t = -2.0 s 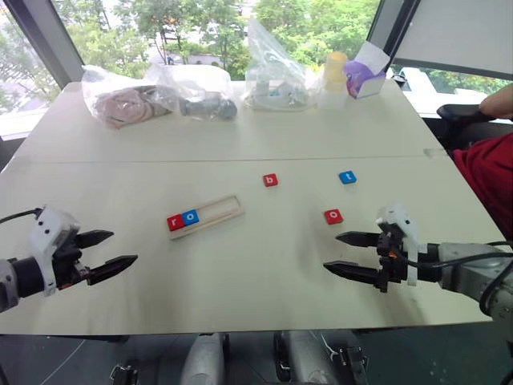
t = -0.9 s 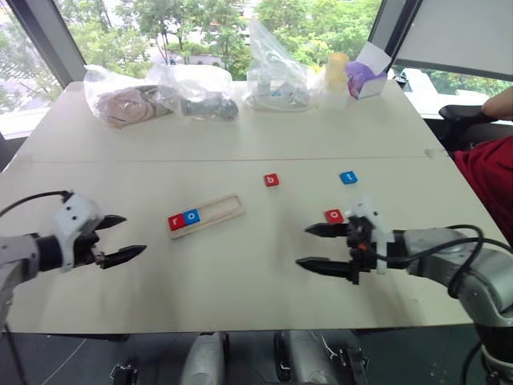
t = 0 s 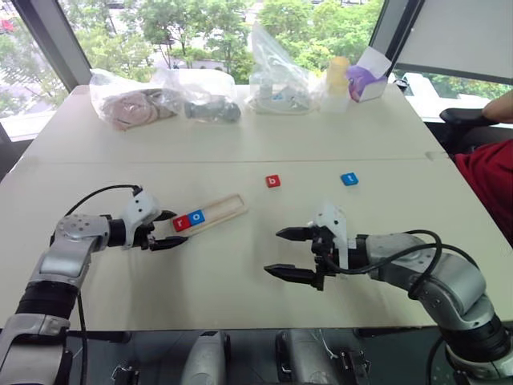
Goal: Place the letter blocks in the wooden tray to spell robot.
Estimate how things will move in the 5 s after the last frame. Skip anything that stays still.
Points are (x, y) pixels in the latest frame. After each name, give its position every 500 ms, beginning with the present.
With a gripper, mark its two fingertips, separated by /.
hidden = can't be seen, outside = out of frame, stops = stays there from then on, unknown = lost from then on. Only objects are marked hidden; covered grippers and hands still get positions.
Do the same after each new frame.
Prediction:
wooden tray: (210, 217) (238, 228) (244, 232) (238, 231) stops
red letter r block: (181, 223) (208, 225) (214, 229) (208, 228) stops
blue letter o block: (196, 217) (223, 225) (229, 229) (224, 228) stops
red letter b block: (273, 181) (271, 181) (271, 181) (265, 180) (261, 179) (274, 183) (345, 207) (345, 238) (345, 239) (345, 240) (330, 233)
blue letter t block: (350, 179) (347, 179) (347, 179) (342, 176) (339, 175) stops
left gripper: (177, 214)/(188, 238) (207, 213)/(208, 243) (215, 217)/(214, 249) (181, 207)/(189, 239) (159, 189)/(177, 219) (162, 187)/(183, 216) (205, 201)/(219, 234) (210, 198)/(223, 231) (209, 203)/(220, 237) (207, 208)/(216, 243) (196, 210)/(206, 244)
right gripper: (276, 233)/(264, 268) (321, 221)/(303, 245) (321, 225)/(303, 249) (281, 178)/(262, 196) (261, 175)/(249, 188) (276, 178)/(267, 189) (348, 201)/(337, 213) (348, 231)/(337, 244) (349, 227)/(339, 248) (351, 224)/(340, 253) (330, 224)/(325, 241)

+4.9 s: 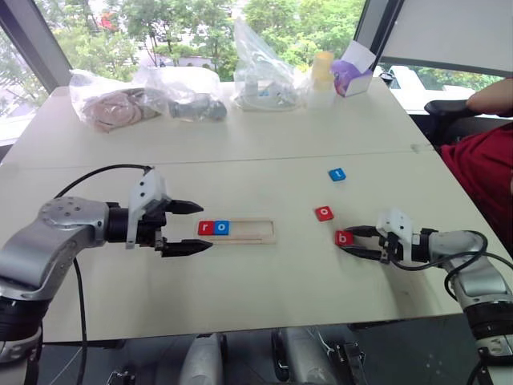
red letter b block: (344, 238) (276, 210) (247, 216) (239, 223) (239, 227) (241, 226) (238, 227) stops
red letter o block: (324, 213) hidden hidden hidden hidden hidden (325, 214) (324, 220) (322, 228) (321, 233) (321, 233)
left gripper: (204, 209)/(213, 244) (166, 214)/(178, 244) (159, 216)/(174, 247) (160, 215)/(177, 245) (162, 216)/(178, 245) (166, 214)/(182, 244) (199, 206)/(215, 239) (209, 205)/(224, 239) (211, 207)/(225, 240) (211, 212)/(222, 245) (208, 218)/(217, 254)
right gripper: (343, 229)/(338, 247) (278, 202)/(273, 219) (249, 207)/(244, 224) (241, 215)/(237, 231) (237, 213)/(235, 242) (244, 201)/(238, 232) (312, 201)/(289, 216) (327, 206)/(300, 218) (325, 212)/(298, 225) (329, 209)/(305, 229) (327, 209)/(319, 240)

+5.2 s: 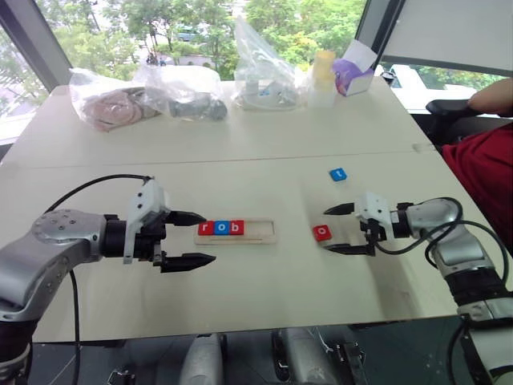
red letter o block: (321, 233) (311, 229) (275, 218) (254, 223) (251, 225) stops
blue letter t block: (337, 174) (335, 174) (336, 174) (337, 174) (337, 174) (340, 175) (342, 175) (335, 175) (337, 186) (327, 217) (321, 222)
left gripper: (207, 220)/(216, 257) (189, 217)/(200, 252) (180, 209)/(193, 242) (179, 205)/(193, 237) (181, 208)/(195, 240) (190, 200)/(204, 232) (208, 190)/(223, 222) (215, 192)/(229, 225) (213, 196)/(226, 228) (212, 197)/(223, 233) (210, 204)/(218, 241)
right gripper: (323, 213)/(323, 248) (308, 221)/(307, 238) (274, 210)/(271, 228) (253, 215)/(250, 232) (249, 214)/(245, 237) (282, 188)/(268, 214) (336, 158)/(310, 171) (338, 165)/(322, 177) (340, 180)/(329, 190) (329, 203)/(316, 217) (330, 184)/(309, 209)

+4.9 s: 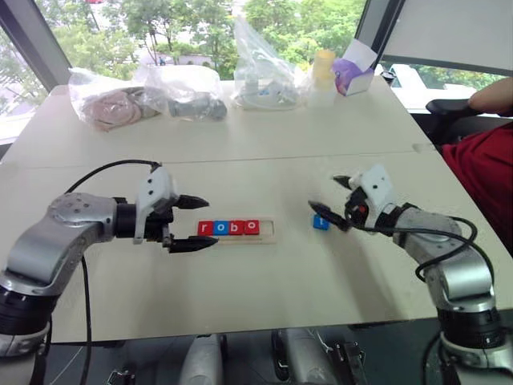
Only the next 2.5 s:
blue letter t block: (321, 222) (321, 222) (314, 222) (272, 224) (267, 226) (261, 227)
left gripper: (210, 204)/(219, 240) (211, 204)/(216, 244) (196, 206)/(204, 243) (194, 213)/(203, 249) (196, 213)/(205, 248) (199, 209)/(210, 244)
right gripper: (333, 178)/(309, 202) (321, 208)/(311, 234) (312, 214)/(307, 229) (269, 216)/(266, 233) (263, 218)/(261, 235) (256, 216)/(255, 239)

